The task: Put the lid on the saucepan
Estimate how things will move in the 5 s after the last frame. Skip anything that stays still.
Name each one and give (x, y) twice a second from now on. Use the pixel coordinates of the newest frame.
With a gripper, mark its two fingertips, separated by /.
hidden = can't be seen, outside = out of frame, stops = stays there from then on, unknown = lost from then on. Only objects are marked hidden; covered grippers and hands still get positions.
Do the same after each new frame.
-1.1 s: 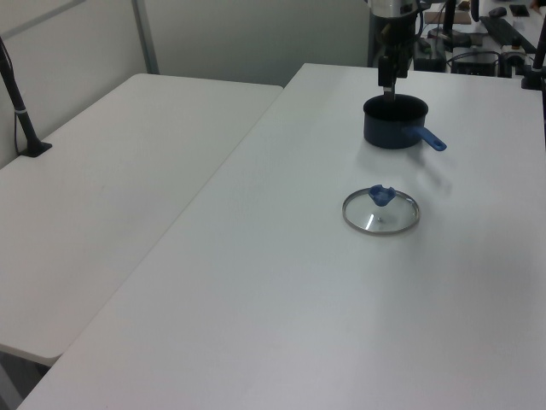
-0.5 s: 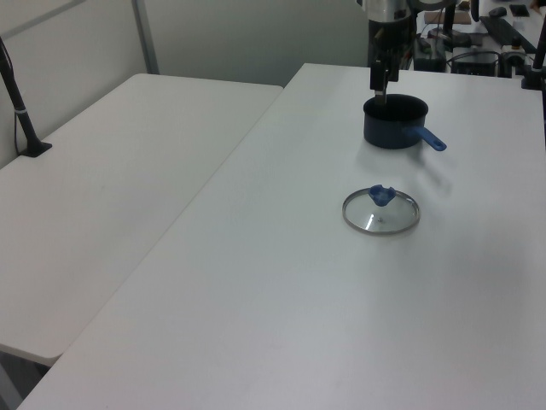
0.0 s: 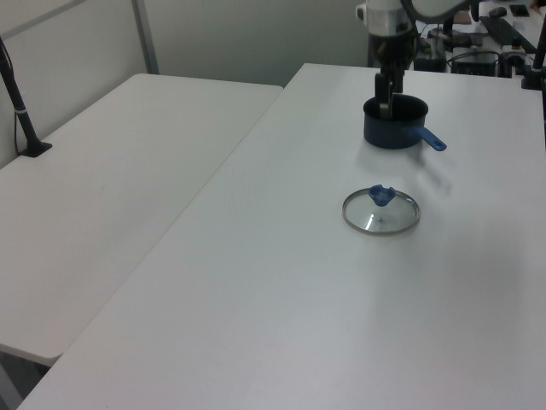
glass lid with blue knob: (381, 209) (381, 209) (381, 209) (379, 208) (376, 207) (376, 206) (376, 206) (371, 193) (355, 151) (375, 111) (395, 101)
gripper: (397, 95)/(386, 116) (396, 144)/(390, 167) (390, 174)/(385, 196) (378, 188)/(374, 208) (375, 183)/(370, 202) (376, 179)/(373, 201) (377, 195)/(376, 210) (373, 188)/(372, 200) (356, 145)/(352, 156) (379, 96)/(376, 107) (400, 97)/(397, 106)

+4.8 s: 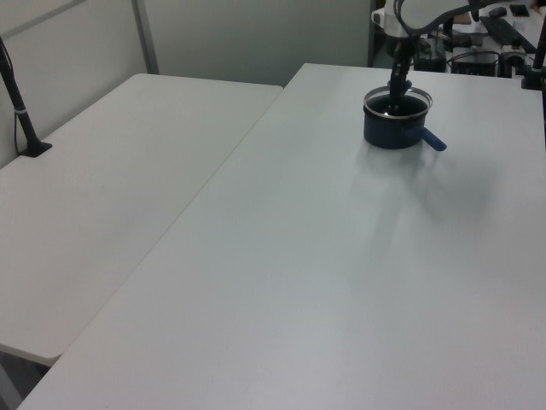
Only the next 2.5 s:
gripper: (401, 94)/(397, 103) (391, 94)/(387, 103) (391, 98)/(387, 107) (393, 94)/(388, 106) (399, 80)/(392, 97) (392, 72)/(381, 89)

